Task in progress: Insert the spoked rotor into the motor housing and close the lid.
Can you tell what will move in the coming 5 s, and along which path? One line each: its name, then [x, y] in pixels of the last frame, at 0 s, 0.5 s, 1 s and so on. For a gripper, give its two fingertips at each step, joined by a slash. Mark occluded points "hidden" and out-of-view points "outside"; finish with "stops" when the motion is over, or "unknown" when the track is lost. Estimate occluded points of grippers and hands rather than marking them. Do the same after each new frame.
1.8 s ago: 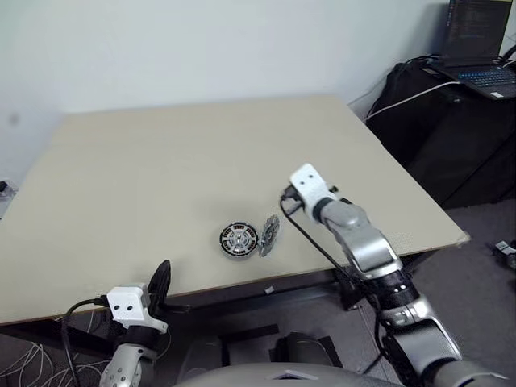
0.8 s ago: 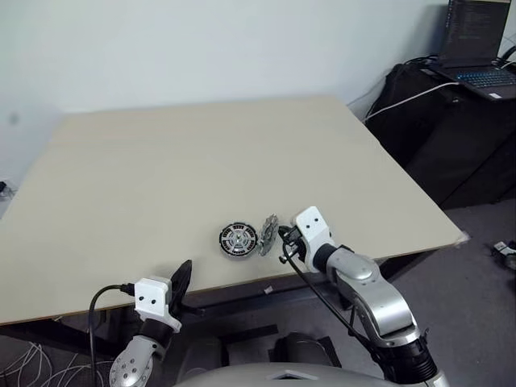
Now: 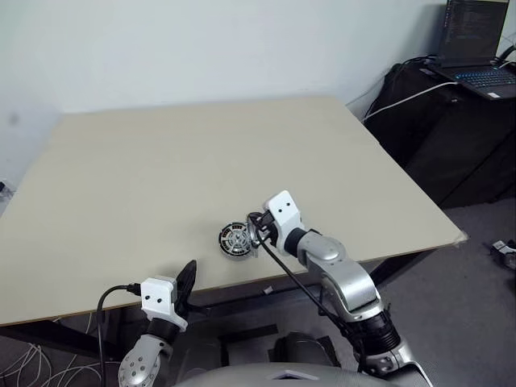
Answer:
grey hinged motor lid: [253, 233] [255, 233] [255, 232] [251, 232] [245, 232] [241, 234] [238, 237] stops
right gripper: [251, 221]/[253, 218] [275, 226]/[277, 223] [281, 235]/[283, 233] [262, 235]/[264, 233] [244, 234]/[245, 231] [237, 233]/[238, 231] [237, 233]/[238, 231] [236, 228]/[238, 225] [232, 230]/[242, 222] [225, 237]/[249, 222] [225, 241]/[250, 224]

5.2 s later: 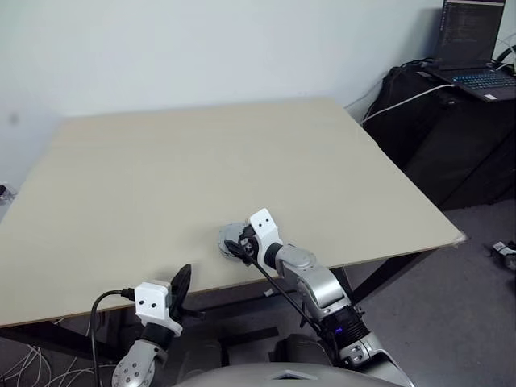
left gripper: [187, 264]/[190, 265] [187, 264]/[190, 265] [188, 264]/[191, 265] [189, 265]/[193, 266] [189, 265]/[193, 266] [190, 265]/[193, 266] [193, 265]/[198, 266] [216, 270]/[219, 272] [170, 223]/[173, 224] [194, 220]/[197, 222] [214, 223]/[215, 225]

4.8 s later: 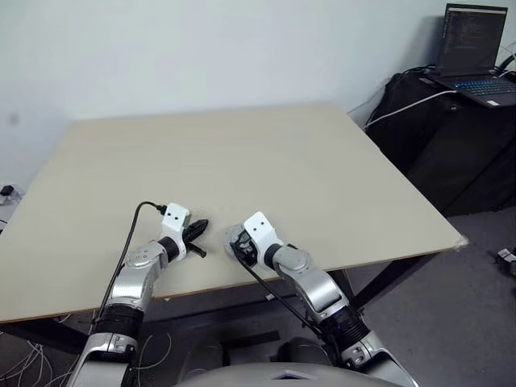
left gripper: [206, 219]/[208, 222] [226, 228]/[227, 231] [230, 228]/[230, 231] [234, 228]/[234, 231] stops
right gripper: [230, 243]/[252, 225] [230, 242]/[252, 224] [230, 242]/[253, 224] [230, 243]/[254, 224] [239, 244]/[265, 225] [265, 242]/[298, 226] [286, 243]/[310, 253] [266, 236]/[282, 253] [251, 235]/[264, 252] [248, 237]/[261, 255] [245, 237]/[259, 256]

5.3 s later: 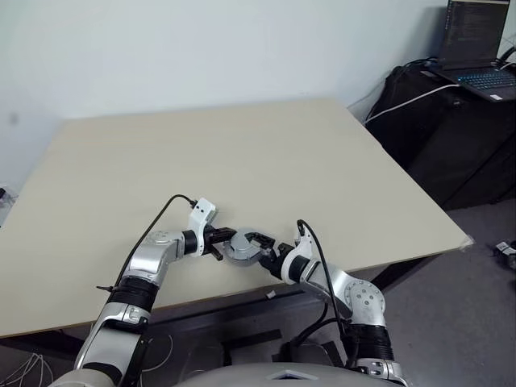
round grey motor housing: [243, 248] [243, 246] [244, 244] [247, 244] [248, 240] [244, 227] [233, 225] [222, 235] [213, 245] [207, 253] [208, 254]
grey hinged motor lid: [243, 244] [243, 242] [244, 241] [247, 240] [248, 237] [244, 223] [233, 221] [222, 232] [213, 242] [207, 251] [208, 251]
left gripper: [235, 231]/[235, 233] [235, 231]/[235, 233] [232, 231]/[233, 234] [226, 228]/[227, 231] [202, 223]/[204, 227] [216, 247]/[217, 254] [206, 242]/[211, 258] [202, 241]/[212, 257] [202, 240]/[210, 258] stops
right gripper: [244, 235]/[257, 256] [238, 237]/[250, 255] [243, 240]/[251, 253] [247, 239]/[254, 253] [249, 236]/[256, 251] [245, 223]/[251, 237] [234, 221]/[241, 236] [223, 231]/[230, 246] [214, 241]/[223, 255] [210, 249]/[218, 262] [213, 243]/[223, 259]

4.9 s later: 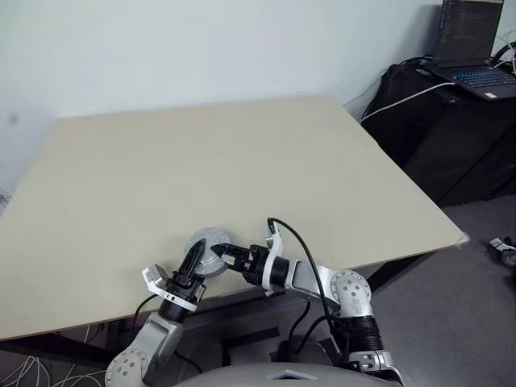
round grey motor housing: [208, 253] [208, 256] [153, 206] [134, 214] [131, 216] [127, 219] [123, 222] [123, 230] [122, 230] [128, 227] [129, 227]
grey hinged motor lid: [208, 251] [208, 253] [153, 204] [133, 211] [130, 214] [126, 216] [123, 219] [123, 227] [121, 227] [127, 223] [128, 223]
left gripper: [204, 239]/[208, 259] [204, 242]/[209, 260] [148, 195]/[152, 211] [129, 202]/[134, 219] [125, 202]/[132, 221] [121, 202]/[129, 225] [119, 204]/[127, 230] [117, 224]/[125, 248] [124, 241]/[135, 260] [156, 240]/[186, 232] [164, 224]/[198, 225]
right gripper: [210, 248]/[219, 263] [226, 225]/[236, 242] [240, 234]/[264, 226] [237, 240]/[262, 222] [238, 241]/[263, 222] [237, 241]/[263, 223] [237, 242]/[263, 224] [236, 242]/[262, 226] [238, 241]/[264, 226] [256, 238]/[284, 226] [281, 229]/[313, 221]

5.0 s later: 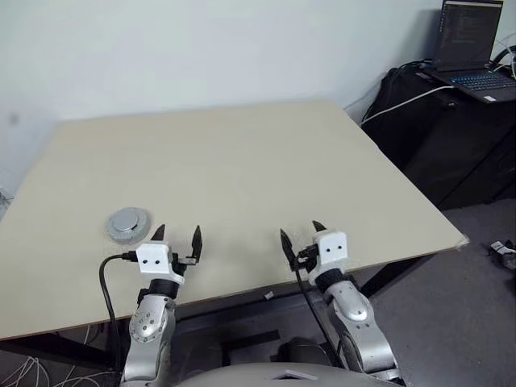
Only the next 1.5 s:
left gripper: [164, 224]/[198, 225] [158, 237]/[192, 235] [157, 243]/[191, 240] [158, 245]/[192, 244]
right gripper: [281, 229]/[313, 221] [300, 242]/[334, 238] [295, 246]/[328, 239] [288, 246]/[320, 238]

